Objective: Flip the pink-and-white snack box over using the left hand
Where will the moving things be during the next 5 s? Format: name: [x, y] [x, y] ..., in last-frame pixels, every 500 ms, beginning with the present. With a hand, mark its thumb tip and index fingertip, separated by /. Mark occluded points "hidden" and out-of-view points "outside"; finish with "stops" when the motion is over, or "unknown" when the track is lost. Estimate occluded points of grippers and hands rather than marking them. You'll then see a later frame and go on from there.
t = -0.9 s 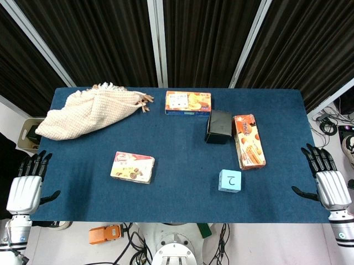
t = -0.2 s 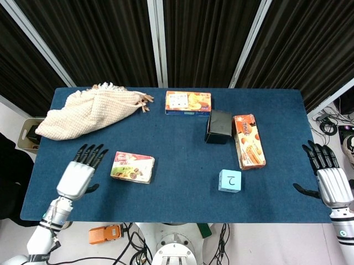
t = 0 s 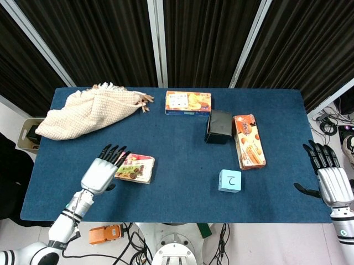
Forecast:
pink-and-white snack box: [133, 167] [133, 167] [132, 165] [143, 158] [145, 154] [142, 155] [135, 155] [135, 156] [136, 156] [136, 156] [138, 151]
left robot hand: [115, 185]/[130, 152] [136, 185]/[152, 154] [137, 180]/[149, 152] [150, 170]/[151, 141] [149, 164]/[143, 134] [145, 166]/[137, 137] [136, 168]/[134, 133] [124, 170]/[132, 131] [127, 168]/[138, 132] [137, 167]/[147, 131] [138, 163]/[143, 130]

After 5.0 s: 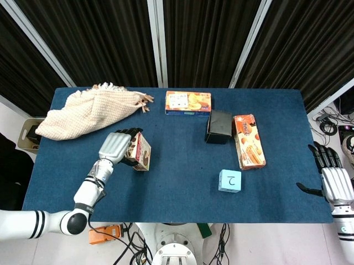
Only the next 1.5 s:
left robot hand: [138, 163]/[143, 130] [134, 161]/[136, 128] [132, 165]/[131, 130] [115, 165]/[113, 128]

